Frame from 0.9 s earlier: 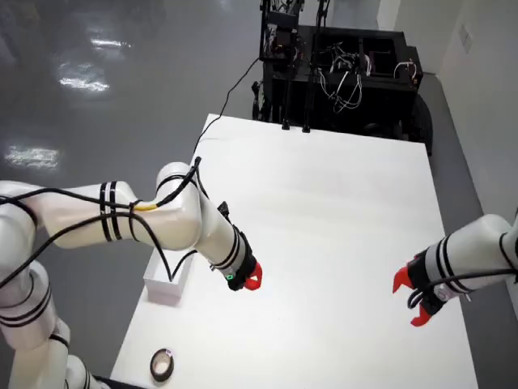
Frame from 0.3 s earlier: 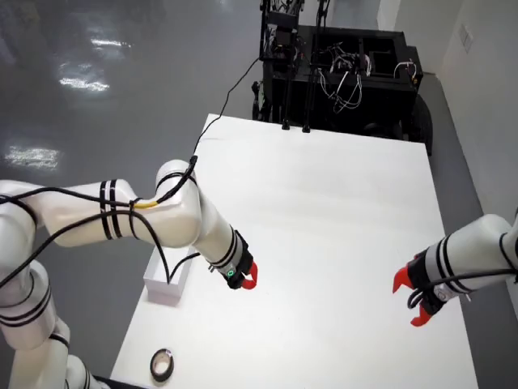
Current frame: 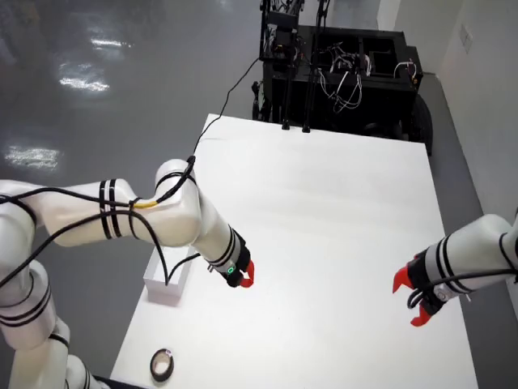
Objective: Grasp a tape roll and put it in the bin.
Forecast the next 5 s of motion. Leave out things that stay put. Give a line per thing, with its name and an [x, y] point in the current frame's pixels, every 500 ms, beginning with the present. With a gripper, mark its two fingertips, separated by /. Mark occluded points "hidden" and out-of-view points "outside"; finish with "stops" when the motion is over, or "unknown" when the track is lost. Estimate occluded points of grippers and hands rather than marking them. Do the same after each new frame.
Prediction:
black tape roll: [162, 365] [162, 365] [162, 365] [162, 365] [162, 365] [162, 365] [163, 364] [164, 363] [167, 361] [172, 350] [175, 320]
gripper: [244, 280]/[244, 280] [223, 267]/[222, 280] [201, 281]/[202, 300] [185, 306]/[187, 328] [174, 319]/[173, 345] [169, 325]/[165, 351] [172, 334]/[167, 361] [173, 351]/[172, 354] [177, 348]/[177, 349] [178, 337]/[178, 338] [181, 311]/[181, 311]

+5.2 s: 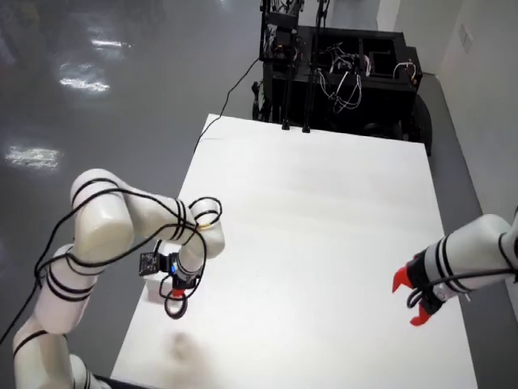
black tape roll: [176, 304] [168, 254] [166, 230] [168, 238] [169, 246] [172, 252] [171, 253] [171, 253] [171, 253] hidden hidden
gripper: [179, 290]/[179, 291] [170, 242]/[170, 243] [167, 219]/[167, 220] [168, 227]/[168, 228] [172, 236]/[172, 237] [172, 232]/[172, 248] [175, 244]/[175, 244] [192, 241]/[192, 241] [212, 254]/[212, 254] [226, 276]/[226, 276] [239, 311]/[238, 313]

